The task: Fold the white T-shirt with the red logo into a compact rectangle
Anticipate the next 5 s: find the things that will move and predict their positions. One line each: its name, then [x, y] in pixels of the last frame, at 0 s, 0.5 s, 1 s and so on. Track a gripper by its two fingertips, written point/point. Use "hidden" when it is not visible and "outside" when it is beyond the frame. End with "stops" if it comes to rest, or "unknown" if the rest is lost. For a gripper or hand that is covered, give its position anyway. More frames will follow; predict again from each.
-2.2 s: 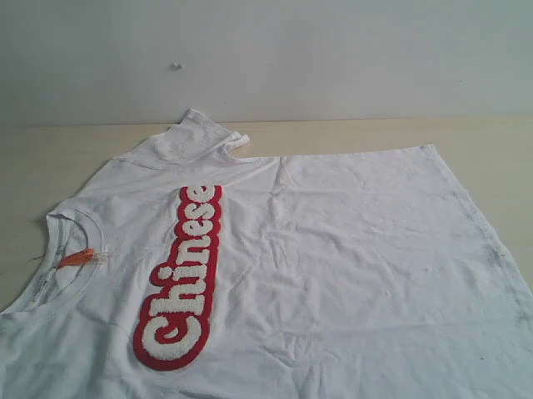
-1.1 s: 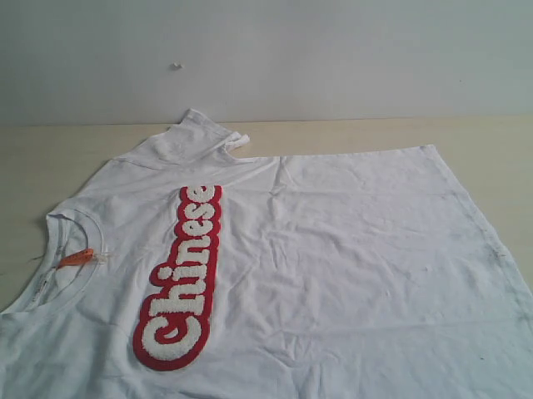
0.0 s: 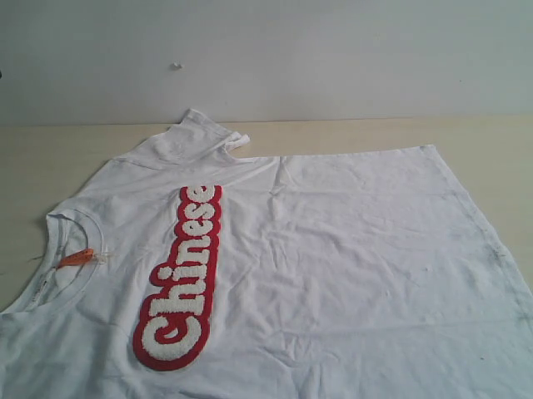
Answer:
robot's left gripper: outside [63, 73]/[64, 73] [45, 134]/[46, 134] [72, 220]/[73, 221] [52, 234]/[32, 298] [38, 231]/[5, 298] [68, 239]/[35, 301] [63, 247]/[27, 306] [65, 237]/[35, 296] [64, 236]/[35, 295] [64, 243]/[35, 302]
robot's right gripper: outside [524, 65]/[525, 65] [449, 149]/[456, 145] [472, 176]/[479, 168] [465, 226]/[472, 200] [462, 218]/[468, 191] [462, 231]/[467, 205] [485, 243]/[481, 212] [484, 240]/[480, 208] [484, 240]/[480, 207] [468, 233]/[468, 201]

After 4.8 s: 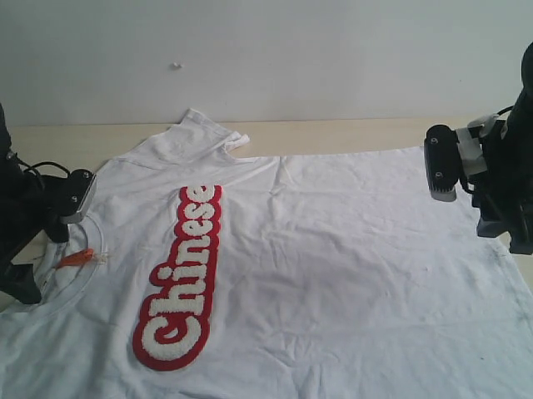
robot's right gripper: [482, 238]/[478, 206] [461, 233]/[465, 196] [485, 258]/[475, 185] [512, 262]/[499, 192] [501, 245]/[488, 184] [501, 255]/[479, 197] [499, 267]/[475, 209] [502, 267]/[480, 210] stops

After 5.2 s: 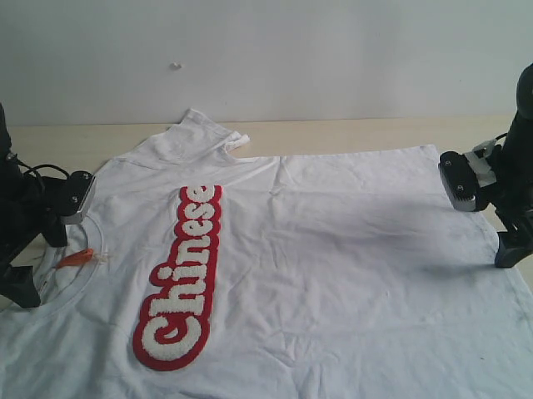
white T-shirt with red logo: [266, 278] [266, 278] [265, 279] [264, 279] [264, 278] [264, 280] [265, 281] [264, 282] [251, 262] [229, 222] [212, 163]
robot's left gripper: [62, 248]/[33, 306] [63, 244]/[36, 303] [59, 253]/[39, 295] [46, 281]/[42, 287] [45, 282]/[42, 288] [45, 282]/[42, 288] [45, 282]/[42, 288] [45, 284]/[42, 290] [37, 249]/[35, 256] outside outside
robot's right gripper: [502, 267]/[480, 210] [502, 267]/[480, 210] [502, 267]/[480, 210] [501, 266]/[480, 209] [499, 264]/[479, 209] [496, 256]/[489, 241] [493, 252]/[491, 248] [491, 253]/[490, 249] [497, 216]/[497, 212] [519, 136]/[520, 131] outside

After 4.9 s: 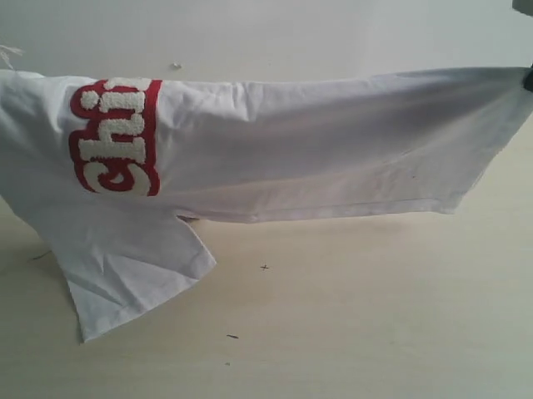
white T-shirt with red logo: [212, 168] [212, 155] [207, 186] [206, 201] [208, 226] [200, 248] [200, 227] [198, 233] [198, 233] [197, 232] [194, 231]
robot's left gripper: outside outside outside outside outside outside [17, 144]/[32, 161] [9, 120]/[21, 127] [68, 170]/[69, 170] [65, 178]/[65, 178] [51, 193]/[51, 193]
robot's right gripper: outside outside outside outside outside [487, 179]/[492, 175] [424, 142]/[442, 127] [432, 144]/[432, 144] [421, 162]/[421, 162] [408, 185]/[408, 185] [403, 194]/[403, 194]

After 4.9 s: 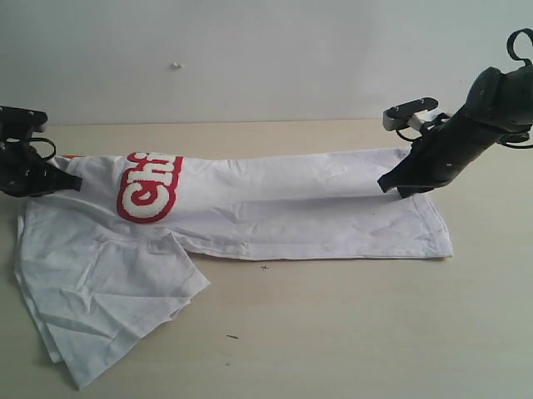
white T-shirt with red logo: [194, 231] [192, 232] [193, 229] [190, 228] [186, 229] [181, 230] [184, 237] [186, 244] [186, 248] [184, 250] [182, 252]
robot's left gripper: [54, 190]/[54, 190] [48, 189]/[48, 189] [73, 197]/[73, 197] [68, 201]/[68, 201] [48, 197]/[48, 197] [65, 204]/[66, 204] [90, 282]/[90, 283] [68, 298]/[69, 298] [61, 321]/[61, 321] [117, 303]/[128, 322] [125, 346]/[139, 397]
robot's right gripper: [403, 191]/[404, 191] [402, 190]/[403, 190] [403, 189]/[403, 189] [403, 189]/[403, 189] [402, 189]/[402, 189] [397, 167]/[397, 167] [391, 220]/[392, 220] [405, 234]/[405, 233] [406, 243]/[406, 243] [402, 243]/[403, 243] [401, 243]/[402, 243]

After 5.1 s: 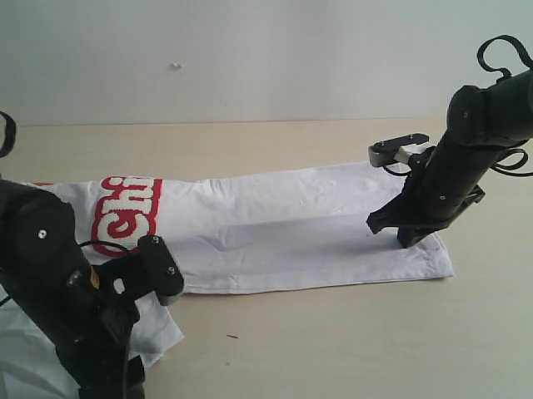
white T-shirt with red logo: [182, 253] [180, 254] [190, 247] [208, 234] [218, 226] stops
robot's left gripper: [124, 353]/outside [103, 374]/[104, 380] [86, 251]/[85, 256] [168, 184]/[166, 189] [140, 170]/[136, 196] [100, 204]/[101, 206] [49, 193]/[81, 202] [40, 236]/[67, 243] [37, 262]/[38, 263] [13, 212]/[48, 220] [26, 229]/[57, 237]

